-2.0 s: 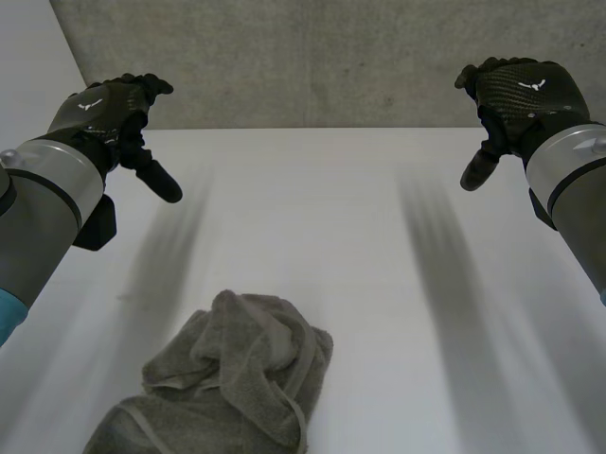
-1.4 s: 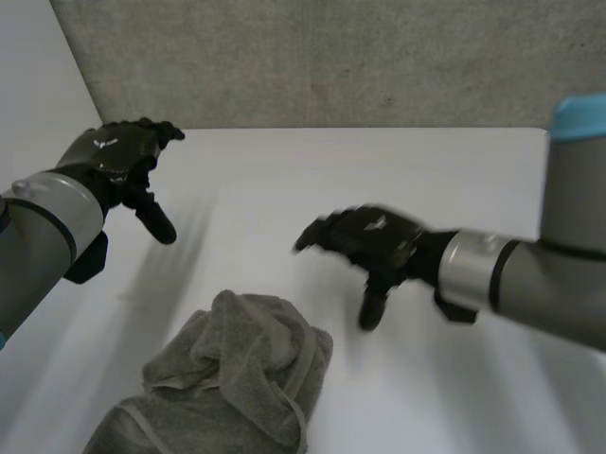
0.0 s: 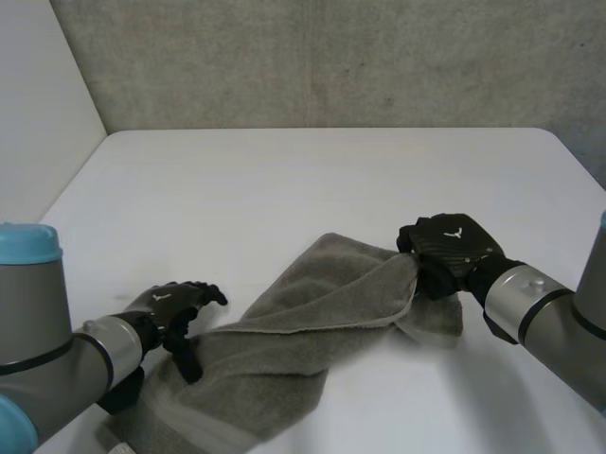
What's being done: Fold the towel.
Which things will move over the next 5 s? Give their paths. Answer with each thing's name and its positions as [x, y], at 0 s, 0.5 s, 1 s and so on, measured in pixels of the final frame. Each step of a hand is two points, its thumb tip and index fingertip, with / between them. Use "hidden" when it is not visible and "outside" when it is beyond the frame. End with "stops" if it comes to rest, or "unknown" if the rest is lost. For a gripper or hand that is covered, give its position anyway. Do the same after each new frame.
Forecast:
grey towel: [278, 346] [317, 331] [349, 256] [333, 248] [319, 255] [322, 257] [321, 253] [317, 252] [308, 235] [360, 199] [332, 112]
left robot hand: [194, 377]/[225, 303] [214, 376]/[233, 322] [205, 261]/[216, 236] [197, 256]/[206, 236] [189, 273]/[199, 251] [181, 283]/[193, 256] [180, 284]/[191, 257] [179, 286]/[190, 258] [173, 270]/[186, 246] [95, 167]/[128, 137] [131, 101]/[149, 74]
right robot hand: [424, 284]/[405, 253] [469, 244]/[441, 208] [473, 190]/[449, 158] [456, 227]/[431, 201] [449, 277]/[425, 247] [458, 308]/[440, 255] [437, 309]/[420, 248] [394, 290]/[384, 248] [447, 178]/[432, 149] [554, 71]/[521, 45] [501, 61]/[480, 30]

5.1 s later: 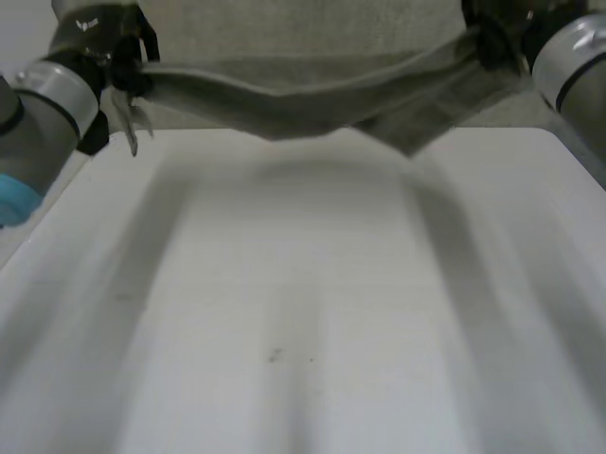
grey towel: [327, 95] [312, 219] [317, 253] [319, 244] [325, 212] [352, 248] [339, 250] [326, 251] [325, 242] [338, 231] [336, 184]
left robot hand: [138, 88]/[153, 61] [174, 253]/[188, 227] [183, 296]/[198, 269] [175, 278]/[191, 250] [118, 179]/[142, 145] [148, 197]/[170, 173] [166, 244]/[184, 213] [183, 290]/[197, 252] [180, 277]/[195, 246] [143, 211]/[163, 179] [123, 108]/[143, 74]
right robot hand: [490, 59]/[472, 26] [458, 254]/[433, 228] [469, 287]/[445, 260] [497, 256]/[473, 227] [553, 150]/[528, 119] [507, 176]/[479, 153] [487, 236]/[461, 211] [467, 297]/[443, 268] [482, 276]/[456, 246] [525, 186]/[492, 152] [541, 72]/[509, 43]

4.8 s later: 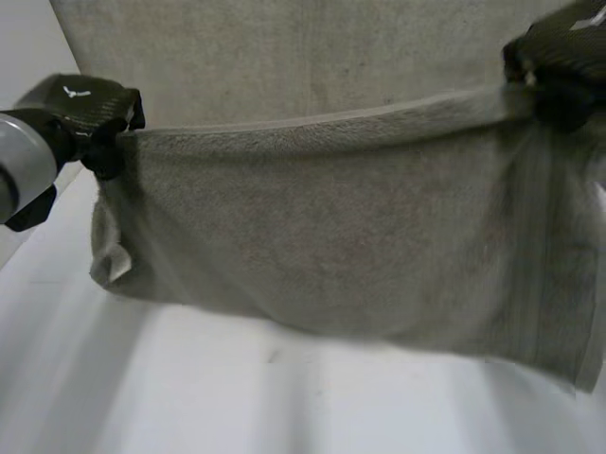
grey towel: [355, 232] [316, 145] [313, 188] [315, 237] [318, 232] [322, 233] [324, 248] [326, 267] [326, 273] [324, 261] [324, 256]
left robot hand: [108, 172]/[135, 132] [144, 76]/[157, 49] [170, 226]/[183, 203] [171, 296]/[190, 267] [157, 289]/[172, 263] [148, 286]/[161, 261] [139, 294]/[156, 265] [117, 311]/[143, 274] [119, 302]/[149, 255] [156, 252]/[183, 194] [173, 243]/[192, 172]
right robot hand: [559, 121]/[516, 83] [512, 61]/[490, 38] [470, 227]/[446, 199] [477, 298]/[451, 269] [492, 294]/[467, 263] [511, 303]/[485, 275] [534, 316]/[506, 291] [557, 308]/[524, 276] [553, 284]/[519, 244] [509, 236]/[480, 183] [501, 250]/[475, 196]

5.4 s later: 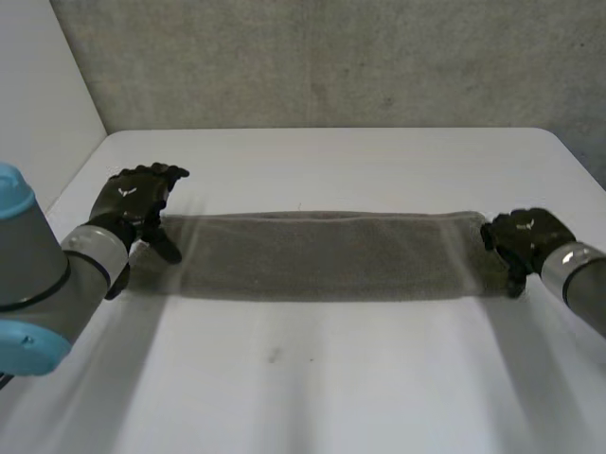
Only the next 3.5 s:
grey towel: [324, 256] [324, 256] [440, 272] [387, 274] [333, 276] [332, 285] [330, 292] [324, 293]
left robot hand: [176, 259]/[187, 174] [179, 268]/[188, 182] [179, 273]/[189, 186] [194, 267]/[207, 176] [209, 260]/[224, 166] [263, 286]/[266, 201] [301, 304]/[294, 225] [281, 296]/[275, 207]
right robot hand: [514, 293]/[489, 246] [517, 292]/[496, 266] outside outside [317, 274]/[296, 246] [364, 287]/[341, 234] [399, 291]/[373, 217] [390, 268]/[356, 190]

